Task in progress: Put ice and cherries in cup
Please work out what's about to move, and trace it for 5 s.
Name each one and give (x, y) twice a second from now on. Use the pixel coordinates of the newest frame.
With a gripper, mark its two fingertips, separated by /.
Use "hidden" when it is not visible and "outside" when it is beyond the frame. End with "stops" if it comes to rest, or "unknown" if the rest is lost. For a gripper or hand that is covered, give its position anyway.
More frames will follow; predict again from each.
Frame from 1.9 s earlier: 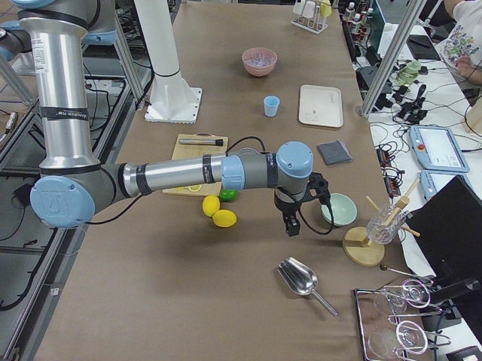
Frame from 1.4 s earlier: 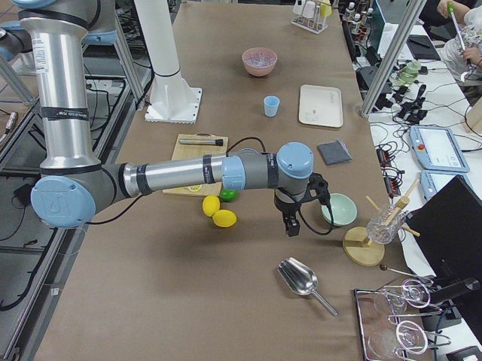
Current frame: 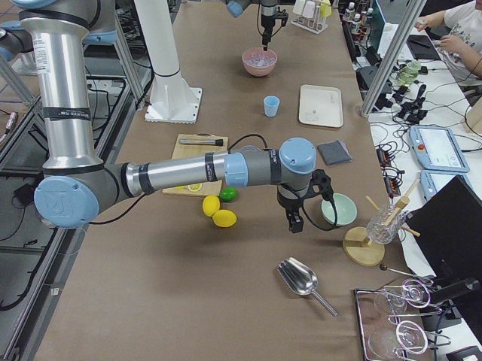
clear ice cube: (259, 64) (259, 64) (259, 64) (259, 64) (259, 65) (259, 65) (258, 65) (261, 63) (264, 61) (273, 73) (277, 86)
robot's left gripper: (270, 43)/(267, 51) (265, 51)/(262, 61) (265, 55)/(263, 64) (265, 56)/(263, 65) (262, 57)/(261, 67) (260, 57)/(259, 67) (260, 61)/(260, 67) (260, 60)/(260, 64) (265, 55)/(264, 60) (278, 68)/(277, 73) (282, 90)/(280, 94)

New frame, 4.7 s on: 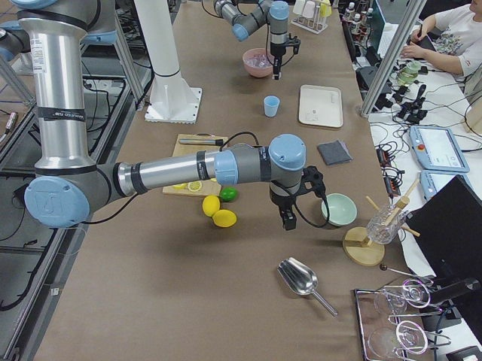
clear ice cube: (276, 79) (278, 90) (278, 98) (275, 100) (273, 101) hidden hidden hidden hidden hidden hidden
robot's left gripper: (279, 76)/(278, 81) (282, 93)/(281, 98) (279, 95)/(278, 100) (276, 97)/(274, 102) (278, 95)/(276, 101) (281, 68)/(279, 75) (273, 56)/(272, 63) (268, 57)/(267, 64) (265, 61)/(264, 68) stops

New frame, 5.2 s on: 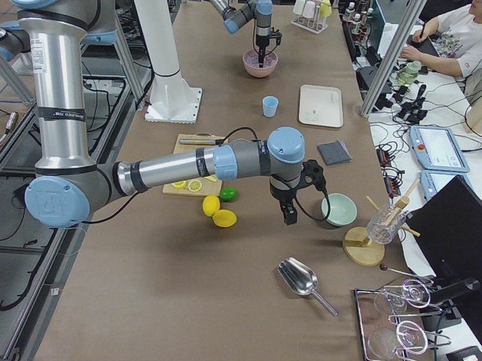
clear ice cube: (261, 66) (263, 65) (265, 65) (271, 75) (277, 85) (281, 92) (279, 94) (278, 96) (277, 96) hidden hidden
robot's left gripper: (263, 64)/(262, 69) (263, 66)/(262, 68) (267, 62)/(267, 64) (278, 66)/(278, 68) (287, 84)/(287, 86) (283, 92)/(283, 95) (281, 95)/(280, 97) (280, 95)/(279, 98) (279, 93)/(278, 98) (288, 82)/(287, 90) (295, 74)/(294, 82)
robot's right gripper: (279, 197)/(288, 221) (278, 197)/(287, 222) (279, 197)/(288, 221) (279, 197)/(288, 221) (278, 197)/(287, 222) (280, 197)/(289, 222) (283, 195)/(292, 219) (283, 194)/(292, 218) (284, 192)/(293, 216) (300, 157)/(305, 178) (305, 144)/(309, 161)

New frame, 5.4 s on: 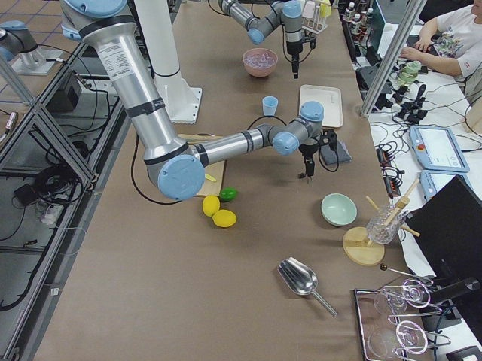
dark cherries: (306, 176) (306, 176) (306, 176) (306, 176) (306, 176) (306, 176) (307, 176) (307, 168) (307, 149) (307, 130) (292, 117)
robot's right gripper: (305, 156)/(308, 173) (302, 161)/(305, 177) (301, 163)/(304, 178) (300, 165)/(303, 178) (300, 167)/(303, 177) (300, 169)/(304, 178) (301, 170)/(304, 177) (302, 172)/(304, 176) (306, 166)/(306, 168) (305, 130)/(305, 132) (289, 97)/(289, 99)

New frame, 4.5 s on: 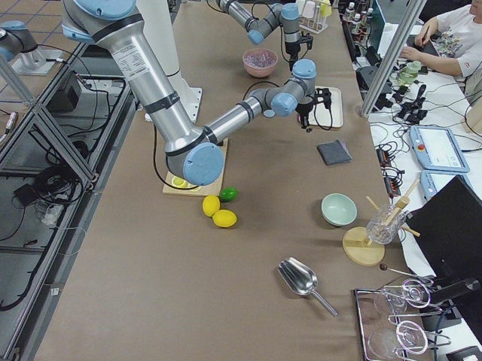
dark cherries: (307, 129) (291, 116) (276, 103) (269, 98) (270, 101) (271, 104) hidden (270, 103) stops
robot's left gripper: (297, 69)/(295, 77) (297, 68)/(295, 77) (298, 67)/(295, 75) (298, 66)/(295, 75) (297, 65)/(294, 74) (298, 49)/(295, 57) (298, 21)/(295, 28) (291, 3)/(287, 10) outside/(282, 6) stops
robot's right gripper: (304, 127)/(304, 129) (287, 96)/(287, 97) (273, 93)/(273, 95) (266, 95)/(266, 97) (268, 93)/(268, 101) (280, 96)/(281, 110) (298, 119)/(302, 136) (297, 172)/(307, 192) (286, 200)/(297, 223) (296, 205)/(307, 228) (301, 209)/(313, 232)

